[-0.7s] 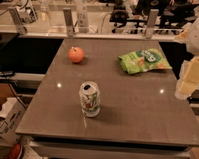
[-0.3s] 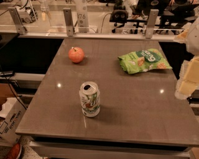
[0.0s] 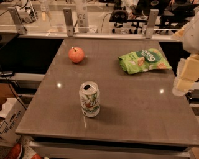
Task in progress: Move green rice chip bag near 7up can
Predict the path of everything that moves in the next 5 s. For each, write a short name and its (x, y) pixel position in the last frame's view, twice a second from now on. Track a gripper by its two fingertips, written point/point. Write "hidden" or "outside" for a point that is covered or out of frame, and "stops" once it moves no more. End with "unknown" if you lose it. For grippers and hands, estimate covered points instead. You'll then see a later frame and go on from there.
robot gripper: (178, 94)/(172, 37) (171, 86)/(166, 34) (166, 81)/(159, 34) (160, 76)/(153, 34) (155, 75)/(147, 38) (150, 75)/(142, 42) (146, 75)/(137, 46) (143, 74)/(133, 49) (140, 72)/(133, 53) (139, 70)/(133, 56) (139, 68)/(134, 55)

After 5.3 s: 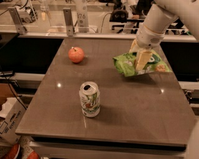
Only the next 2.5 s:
green rice chip bag: (141, 63) (136, 71) (131, 80) (128, 87) (126, 90) (125, 92)
robot gripper: (137, 70)/(132, 56) (133, 78)/(127, 63) (129, 87)/(122, 71) (126, 95)/(118, 77) (124, 98)/(117, 81) (132, 105)/(110, 69)

